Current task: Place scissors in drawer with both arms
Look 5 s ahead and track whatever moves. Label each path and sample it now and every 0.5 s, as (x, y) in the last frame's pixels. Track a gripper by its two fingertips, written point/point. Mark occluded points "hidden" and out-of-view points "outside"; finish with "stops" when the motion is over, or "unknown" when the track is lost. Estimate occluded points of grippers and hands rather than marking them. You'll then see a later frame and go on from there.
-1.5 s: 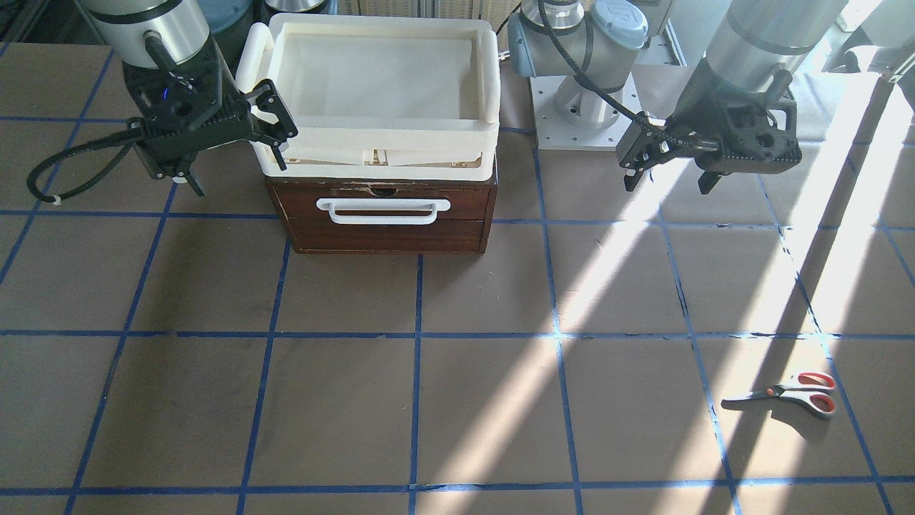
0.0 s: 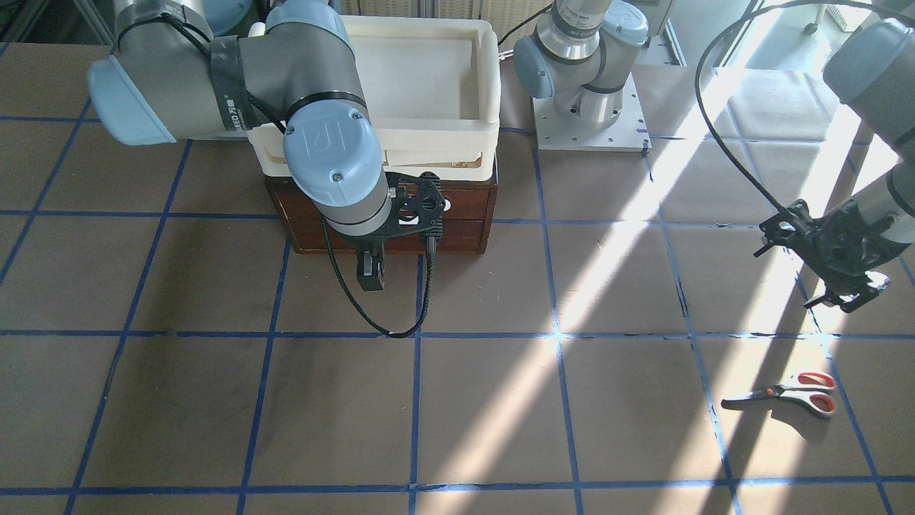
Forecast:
wooden drawer with white handle: (382, 183) (382, 183) (382, 183) (382, 183) (382, 184) (382, 195) (380, 213) (379, 233) (378, 246) stops
robot's left gripper: (804, 303)/(758, 257) (836, 351)/(797, 300) (827, 380)/(797, 329) (809, 404)/(783, 354) (799, 415)/(775, 365) (796, 423)/(773, 373) (791, 421)/(769, 374) (786, 417)/(766, 372) (784, 407)/(771, 376) (782, 401)/(775, 383) (774, 391)/(766, 373)
robot's right gripper: (375, 213)/(375, 271) (375, 212)/(381, 267) (384, 211)/(388, 263) (387, 210)/(392, 261) (388, 215)/(391, 256) (384, 231)/(387, 265) (386, 265)/(390, 298) (378, 293)/(382, 327) (378, 311)/(382, 344) (380, 322)/(385, 354) (377, 319)/(383, 373)

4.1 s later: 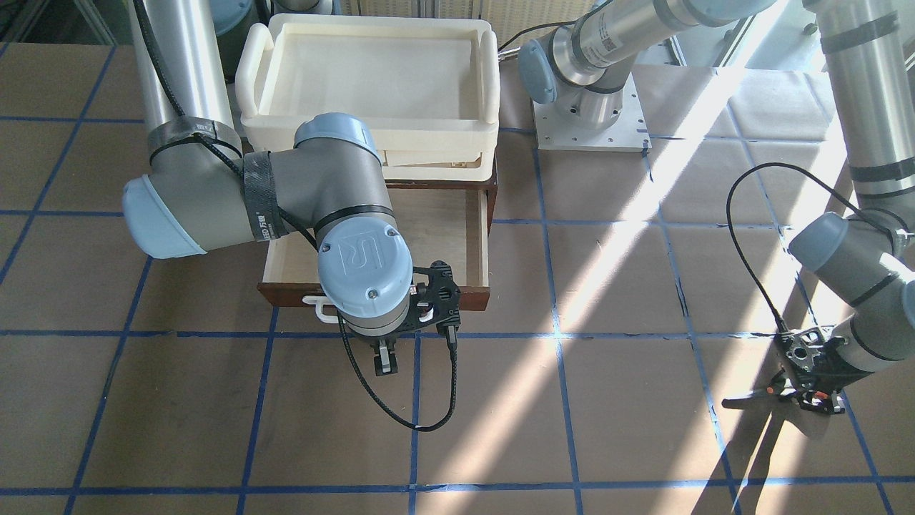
orange and grey scissors: (791, 396) (789, 388) (786, 379) (741, 351) (658, 322) (571, 292) (495, 264) (436, 239) (432, 244) (428, 250) (424, 256)
robot's left gripper: (783, 404)/(772, 379) (782, 401)/(774, 383) (772, 388)/(765, 370) (735, 362)/(726, 343) (653, 334)/(645, 314) (564, 305)/(557, 286) (480, 272)/(473, 254) (432, 249)/(427, 232) (415, 243)/(411, 226) (413, 252)/(411, 235) (415, 253)/(412, 233)
robot's right gripper: (378, 313)/(382, 345) (380, 322)/(385, 355) (374, 317)/(379, 375) (348, 285)/(334, 351) (299, 190)/(260, 248) (296, 139)/(226, 171) (299, 132)/(221, 141) (299, 132)/(221, 132) stops

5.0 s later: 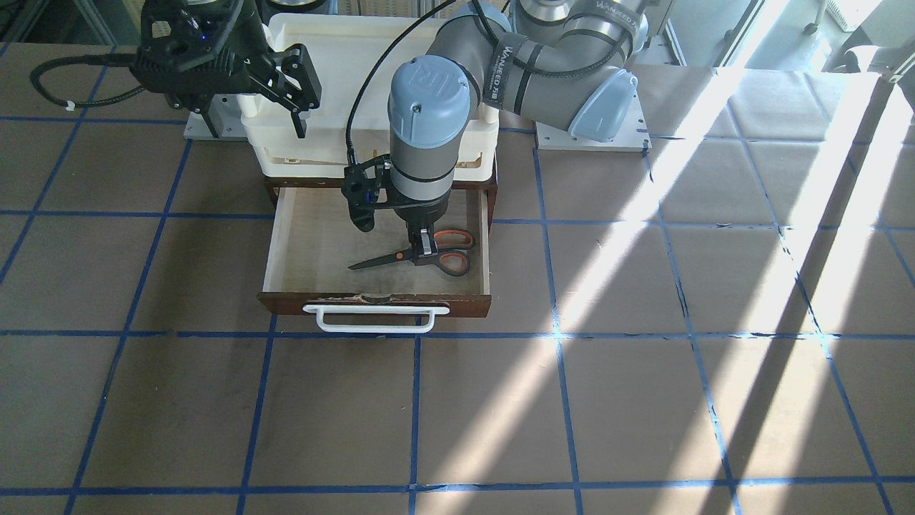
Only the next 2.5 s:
robot's left gripper: (416, 254)/(411, 231) (419, 252)/(400, 204) (451, 236)/(411, 192) (546, 227)/(487, 196) (634, 210)/(564, 194) (688, 195)/(616, 186)

